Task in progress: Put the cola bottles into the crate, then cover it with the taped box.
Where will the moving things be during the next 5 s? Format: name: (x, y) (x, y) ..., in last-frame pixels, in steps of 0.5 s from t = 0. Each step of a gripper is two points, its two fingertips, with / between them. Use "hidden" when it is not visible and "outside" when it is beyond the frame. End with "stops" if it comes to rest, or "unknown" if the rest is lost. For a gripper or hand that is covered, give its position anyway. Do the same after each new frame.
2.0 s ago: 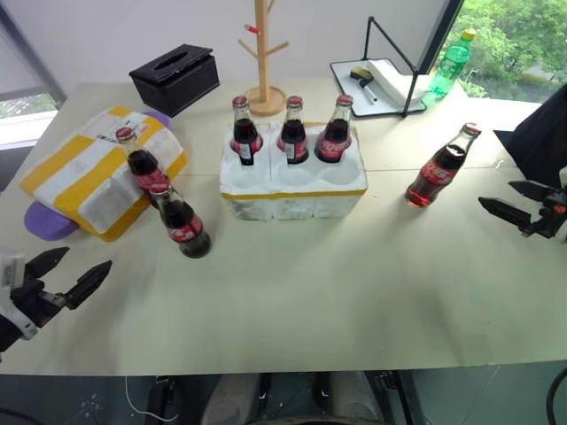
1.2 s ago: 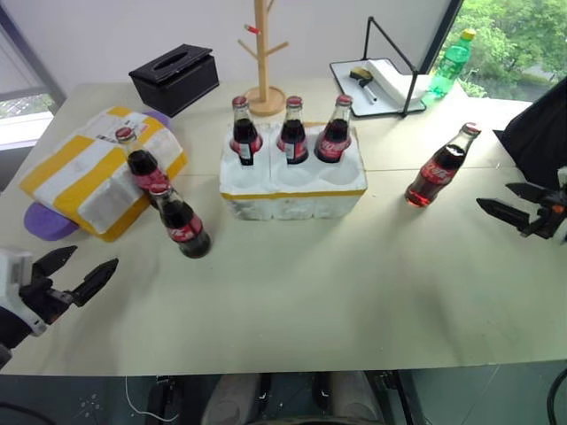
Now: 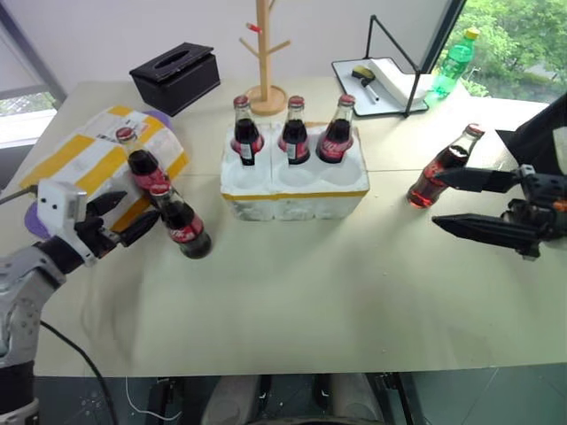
glass cola bottle: (147, 172) (147, 172) (147, 172) (149, 173) (152, 174) (150, 174) (116, 96) (234, 69) (333, 81) (339, 119) (308, 127)
left gripper: (127, 192)/(160, 212) (121, 187)/(156, 204) (127, 172)/(158, 192) (134, 169)/(166, 184) (142, 166)/(175, 175) (142, 168)/(175, 182) (115, 81)/(147, 115) (238, 48)/(266, 79) (341, 64)/(364, 96) (347, 108)/(367, 127) (314, 117)/(333, 131)
right gripper: (433, 175)/(431, 219) (420, 179)/(417, 223) (414, 171)/(410, 214) (411, 174)/(408, 218) (408, 177)/(405, 222) (400, 184)/(400, 230) (395, 199)/(395, 243) (398, 201)/(394, 243) (398, 197)/(392, 240) (401, 190)/(388, 231) (409, 182)/(394, 222)

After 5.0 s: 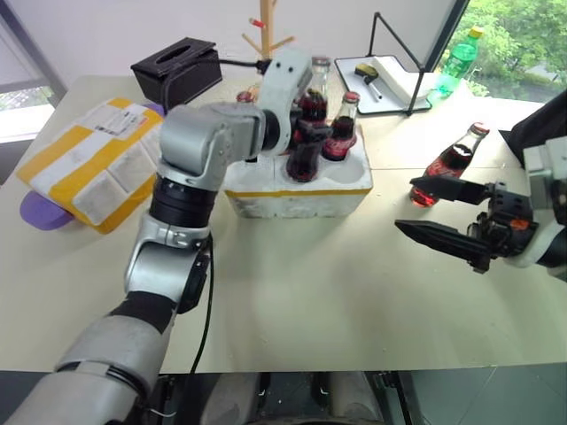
glass cola bottle: (308, 127) (303, 153) (298, 160) stops
glass cola bottle: hidden (183, 224) (183, 224) (183, 224) (183, 224) (183, 224) (183, 224) (181, 222) (158, 101) (217, 125) (240, 146)
left gripper: (314, 117)/(333, 131) (307, 128)/(333, 144) (284, 88)/(317, 105) (170, 89)/(195, 114) (138, 176)/(160, 209) (160, 207)/(182, 242) (175, 209)/(203, 240) (178, 213)/(202, 236) (168, 104)/(198, 139) (221, 124)/(242, 152) (242, 142)/(259, 169)
right gripper: (409, 182)/(394, 222) (411, 178)/(394, 217) (412, 173)/(395, 211) (409, 170)/(395, 207) (406, 161)/(394, 196) (402, 162)/(391, 197) (395, 175)/(392, 216) (390, 184)/(390, 229) (386, 187)/(385, 231) (392, 189)/(386, 232) (396, 187)/(386, 228)

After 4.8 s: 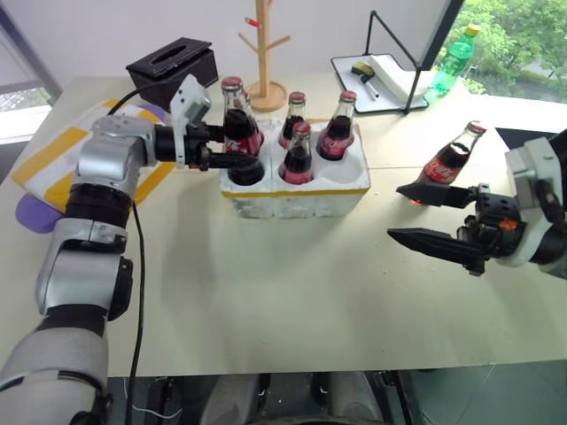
glass cola bottle: (241, 139) (239, 156) (245, 163) stops
glass cola bottle: (440, 169) (440, 169) (440, 169) (440, 169) (440, 169) (440, 169) (436, 168) (409, 124) (369, 122) (344, 151) (337, 161)
left gripper: (243, 135)/(260, 160) (240, 154)/(258, 182) (221, 153)/(235, 186) (230, 177)/(244, 216) (237, 187)/(251, 229) (239, 187)/(253, 229) (239, 185)/(254, 228) (236, 182)/(253, 225) (229, 180)/(247, 222) (217, 181)/(237, 221) (149, 200)/(178, 229)
right gripper: (396, 189)/(387, 231) (396, 184)/(385, 224) (406, 181)/(388, 212) (449, 181)/(420, 196) (462, 172)/(429, 181) (450, 163)/(418, 171) (439, 156)/(412, 165) (409, 115)/(384, 127) (369, 116)/(344, 132) (347, 142)/(322, 162) (359, 138)/(336, 164)

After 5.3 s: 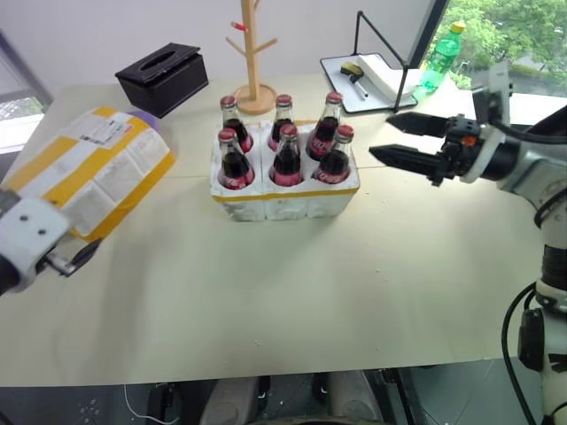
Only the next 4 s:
white foam box with yellow tape: (99, 168) (99, 168) (99, 168) (90, 159) (117, 109) (247, 56) (294, 111) (294, 133) (294, 133)
left gripper: (62, 226)/(101, 239) (51, 216)/(71, 242) (53, 210)/(67, 233) (40, 197)/(50, 214) (45, 129)/(54, 144) (145, 62)/(152, 81) (197, 92)/(200, 116) (193, 109)/(200, 158) (139, 159)/(159, 193)
right gripper: (386, 120)/(369, 150) (363, 158)/(365, 205) (376, 150)/(370, 197) (383, 150)/(376, 195) (390, 151)/(383, 192) (392, 151)/(382, 192) (392, 149)/(380, 188) (394, 152)/(380, 191) (408, 159)/(395, 194)

